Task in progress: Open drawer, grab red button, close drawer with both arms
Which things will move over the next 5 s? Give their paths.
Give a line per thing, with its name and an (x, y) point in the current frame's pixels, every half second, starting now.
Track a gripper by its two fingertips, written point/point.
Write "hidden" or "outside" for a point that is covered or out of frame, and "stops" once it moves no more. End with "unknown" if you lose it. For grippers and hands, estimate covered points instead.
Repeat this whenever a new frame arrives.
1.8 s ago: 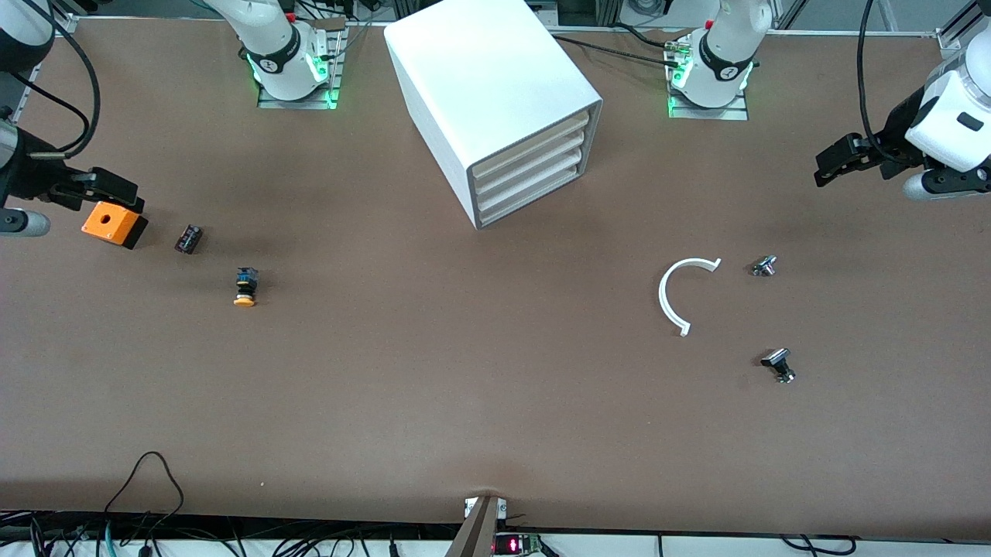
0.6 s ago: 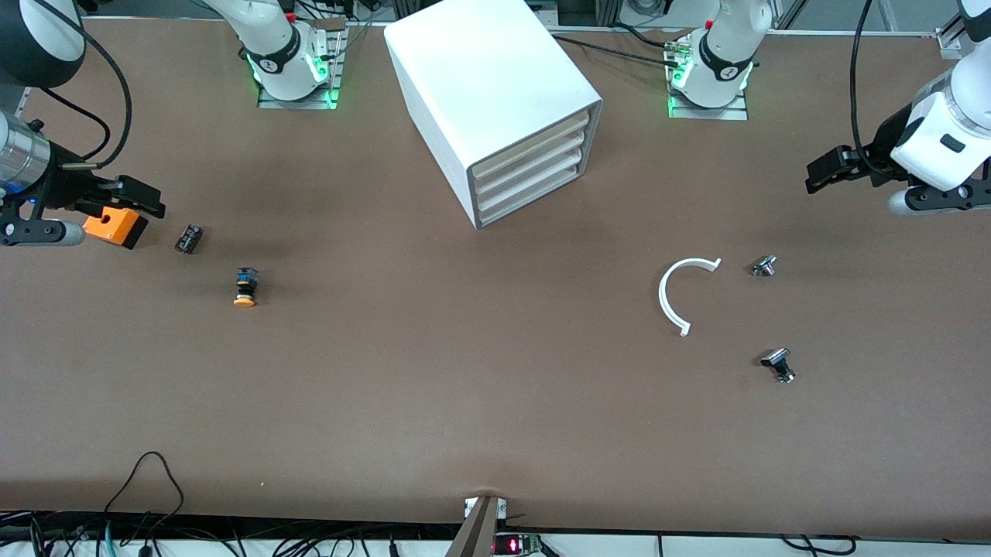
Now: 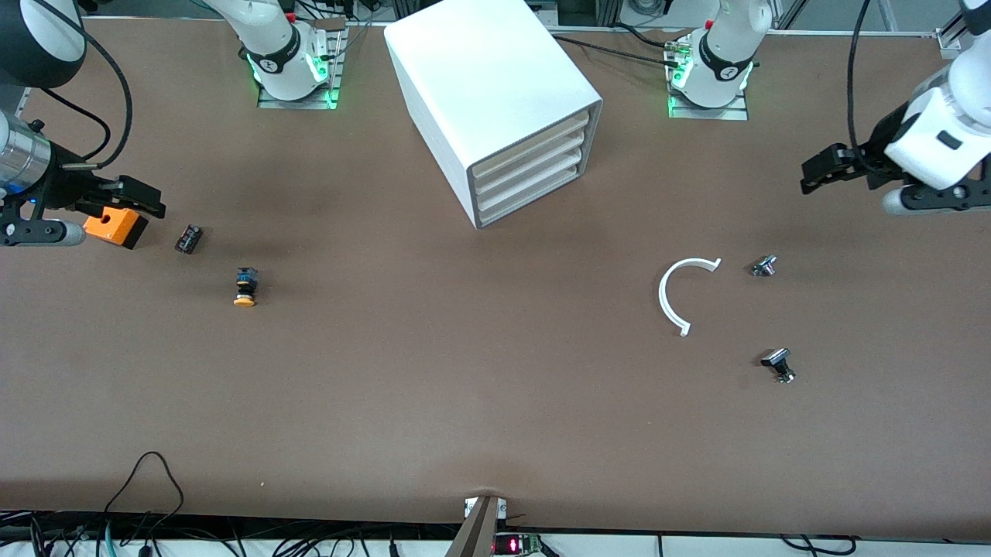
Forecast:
white drawer: (505, 130) (505, 130) (505, 130) (505, 130) (505, 130) (505, 130) (534, 170) (554, 199) stops
robot's left gripper: (803, 188)/(864, 184) (745, 204)/(796, 204) (650, 210)/(681, 211) (570, 176)/(597, 184) (551, 153)/(571, 162) (545, 144)/(553, 148) (568, 176)/(573, 179) (602, 219)/(608, 222) (652, 270)/(676, 280) (745, 258)/(785, 276) (843, 186)/(906, 196)
robot's right gripper: (104, 212)/(161, 213) (105, 212)/(162, 213) (111, 214)/(168, 213) (122, 215)/(179, 213) (122, 215)/(179, 213) (122, 215)/(179, 213) (125, 215)/(181, 213) (183, 223)/(241, 211) (281, 253)/(336, 230) (411, 218)/(457, 187) (498, 214)/(528, 174)

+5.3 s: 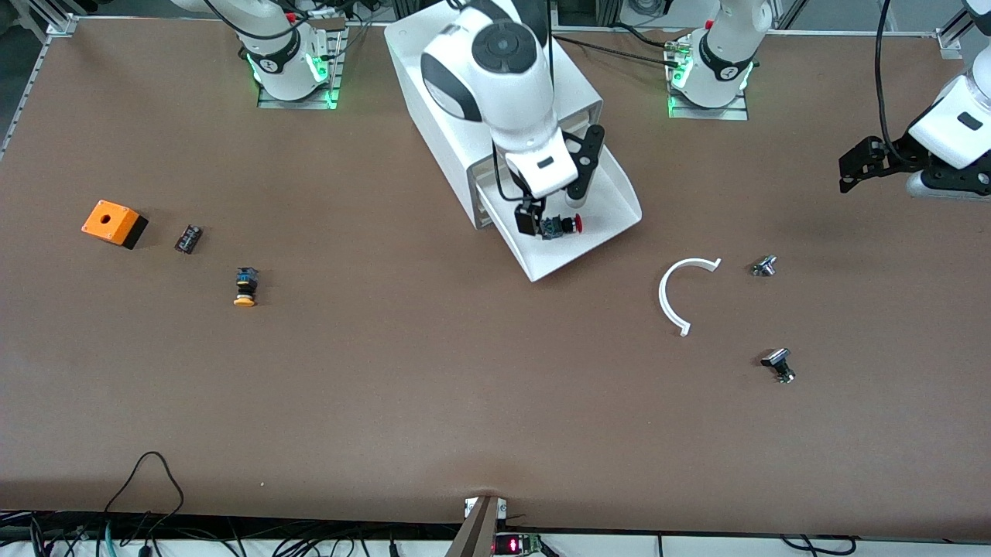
red push button: (561, 226) (561, 226) (561, 226) (561, 226) (561, 226) (563, 229) (569, 228) (581, 226) (559, 240) (478, 287) (414, 289)
robot's left gripper: (844, 188)/(908, 192) (849, 200)/(913, 203) (855, 210)/(919, 213) (860, 209)/(924, 212) (855, 209)/(917, 209) (855, 209)/(917, 209) (855, 209)/(917, 209) (855, 209)/(917, 209) (856, 209)/(918, 208) (842, 212)/(904, 213) (793, 238)/(843, 240)
robot's right gripper: (536, 232)/(552, 189) (546, 249)/(552, 207) (551, 256)/(551, 215) (550, 253)/(549, 213) (550, 248)/(549, 220) (550, 245)/(550, 225) (557, 241)/(557, 223) (572, 232)/(575, 215) (538, 251)/(546, 233) (453, 294)/(466, 277) (371, 319)/(388, 306)

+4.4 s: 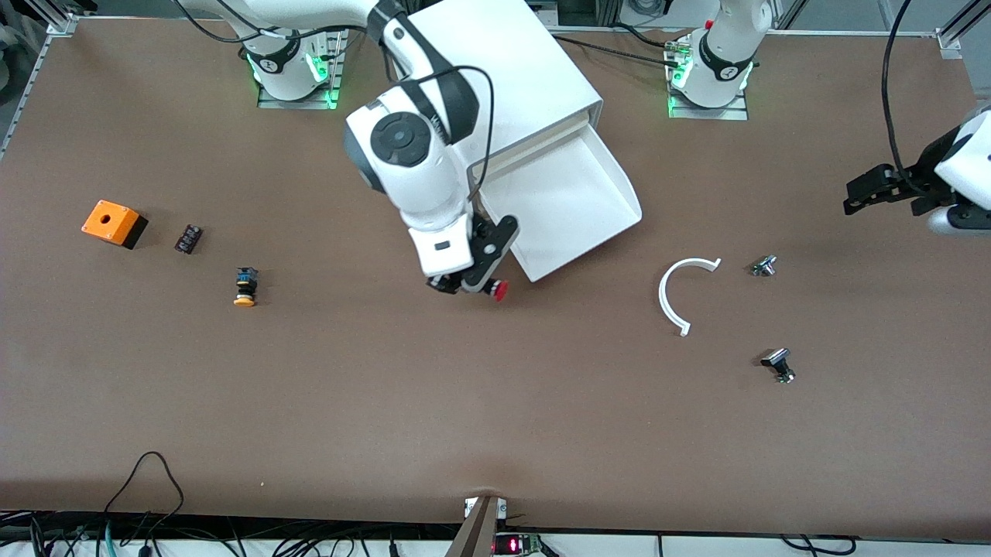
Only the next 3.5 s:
white drawer: (556, 203) (556, 203) (556, 203) (556, 203) (541, 182) (514, 144) (505, 130) (505, 130)
red push button: (485, 286) (421, 289) (357, 291) (293, 294) stops
robot's left gripper: (847, 210)/(908, 211) (800, 238)/(851, 240) (703, 262)/(748, 251) (615, 280)/(650, 262) (576, 244)/(611, 227) (532, 186)/(570, 175) (532, 187)/(570, 176) (658, 265)/(700, 258)
robot's right gripper: (462, 290)/(474, 273) (376, 320)/(392, 306) (333, 303)/(351, 298) (285, 289)/(303, 287) (274, 282)/(300, 280) (244, 273)/(289, 274) (213, 272)/(265, 273) (164, 235)/(224, 238)

